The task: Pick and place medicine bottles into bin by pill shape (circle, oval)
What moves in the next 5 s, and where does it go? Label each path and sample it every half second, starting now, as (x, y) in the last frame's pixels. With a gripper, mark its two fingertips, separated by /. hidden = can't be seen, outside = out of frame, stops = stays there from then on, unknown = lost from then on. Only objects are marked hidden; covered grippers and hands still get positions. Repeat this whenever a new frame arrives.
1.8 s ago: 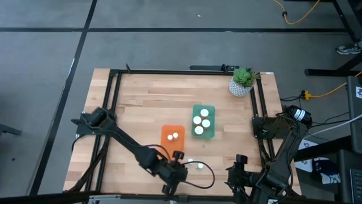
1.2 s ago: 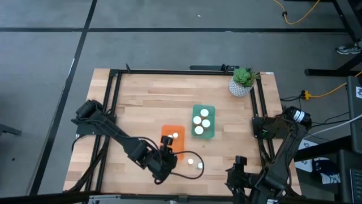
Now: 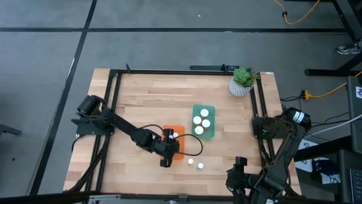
robot's left gripper: (177, 147)/(177, 151) (177, 147)/(177, 152) (177, 146)/(177, 152) (184, 151)/(183, 158) (196, 163)/(195, 171) (193, 163)/(192, 171) (194, 160)/(191, 170) (194, 159)/(191, 169) (193, 157)/(190, 167) stops

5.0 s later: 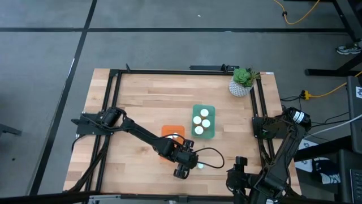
robot's left gripper: (192, 158)/(190, 165) (193, 158)/(191, 163) (190, 153)/(189, 158) (170, 150)/(169, 155) (166, 142)/(165, 147) (171, 146)/(171, 151) (171, 146)/(171, 151) (171, 147)/(171, 152) (171, 148)/(171, 155) (172, 147)/(172, 156) (176, 148)/(175, 157)

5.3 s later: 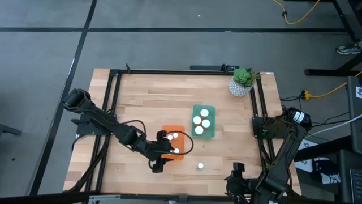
robot's left gripper: (175, 151)/(174, 160) (164, 146)/(163, 156) stops
robot's right gripper: (225, 193)/(225, 180) (216, 184)/(217, 172) (207, 176)/(210, 166) (198, 169)/(202, 160) (198, 167)/(201, 161) (190, 163)/(191, 158) (181, 147)/(183, 143) (178, 144)/(179, 139) stops

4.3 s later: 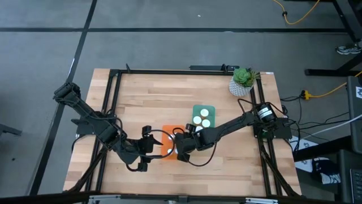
robot's right gripper: (178, 144)/(179, 140) (178, 145)/(179, 139) (177, 143)/(179, 137) (183, 163)/(183, 155) (193, 175)/(191, 166) (204, 159)/(203, 151) (217, 155)/(215, 147) (236, 144)/(232, 137) (234, 129)/(231, 122) (226, 125)/(226, 118) (225, 124)/(225, 117)

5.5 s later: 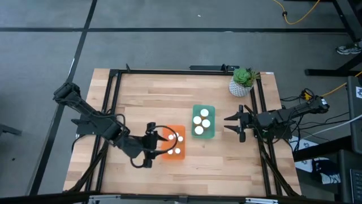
robot's left gripper: (168, 142)/(167, 152) (164, 126)/(164, 135) (150, 112)/(150, 120) (147, 112)/(147, 120) stops

